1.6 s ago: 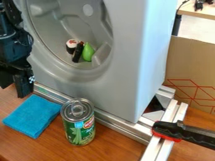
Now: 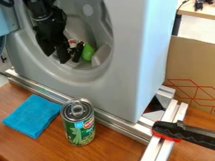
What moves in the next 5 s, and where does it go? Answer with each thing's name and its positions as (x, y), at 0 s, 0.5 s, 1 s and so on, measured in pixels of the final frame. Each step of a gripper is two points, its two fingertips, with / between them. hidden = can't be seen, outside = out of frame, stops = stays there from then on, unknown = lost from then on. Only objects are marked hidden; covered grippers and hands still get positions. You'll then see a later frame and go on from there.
small dark bottle: (78, 52) (78, 52) hidden hidden hidden hidden hidden hidden hidden hidden (29, 147)
black robot gripper: (48, 55)/(64, 63) (56, 53)/(74, 61) (66, 57)/(82, 65) (69, 60)/(85, 67) (66, 62)/(78, 67) (63, 64)/(71, 68) (49, 86)/(57, 89) (33, 113)/(43, 116) (17, 141)/(26, 145) (13, 156)/(20, 160) (18, 157)/(25, 160)

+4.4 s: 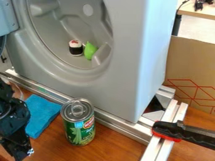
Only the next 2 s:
black robot gripper: (11, 155)/(19, 160) (17, 156)/(24, 160) (13, 158)/(21, 160) (11, 150)/(23, 158) (12, 142)/(26, 153)

